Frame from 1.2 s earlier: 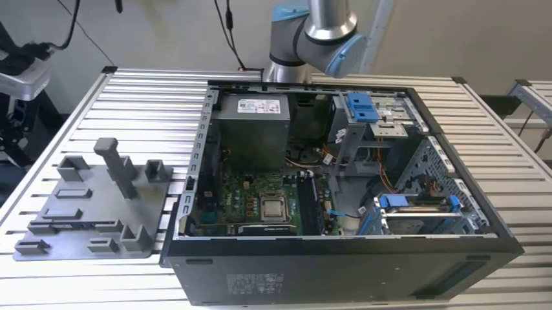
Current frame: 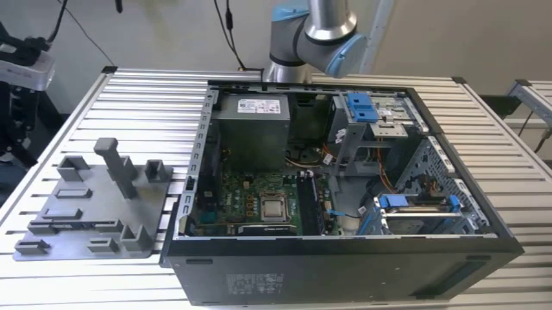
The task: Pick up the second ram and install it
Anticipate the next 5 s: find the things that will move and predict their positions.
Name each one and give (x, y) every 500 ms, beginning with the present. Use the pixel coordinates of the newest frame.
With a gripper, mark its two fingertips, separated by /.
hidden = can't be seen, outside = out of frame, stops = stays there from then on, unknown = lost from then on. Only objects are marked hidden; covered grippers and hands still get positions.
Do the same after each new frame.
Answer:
gripper: (30, 169)/(30, 170) (32, 171)/(31, 171) (33, 172)/(32, 173) (34, 173)/(33, 174) (38, 174)/(38, 174) (41, 174)/(40, 175) (41, 174)/(40, 175) (41, 174)/(40, 175) (45, 167)/(36, 182) stops

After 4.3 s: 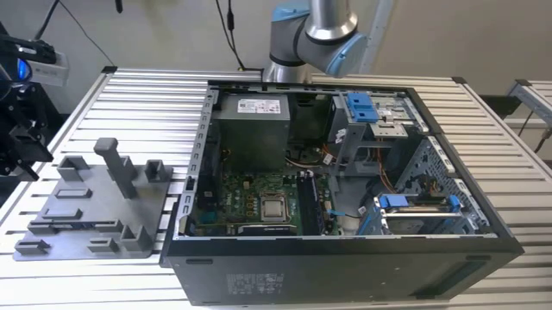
gripper: (46, 165)/(34, 184) (46, 165)/(34, 184) (46, 165)/(34, 184) (47, 166)/(35, 185) (48, 168)/(37, 186) (50, 170)/(39, 188) (51, 173)/(41, 192) (52, 177)/(43, 195) (54, 180)/(45, 198) (55, 182)/(47, 200) (56, 183)/(48, 201)

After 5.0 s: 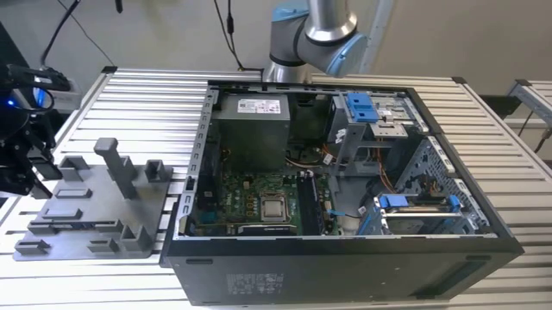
gripper: (56, 183)/(48, 201) (57, 184)/(49, 202) (58, 186)/(50, 204) (61, 189)/(53, 207) (62, 190)/(55, 208) (64, 192)/(57, 210) (65, 193)/(58, 211) stops

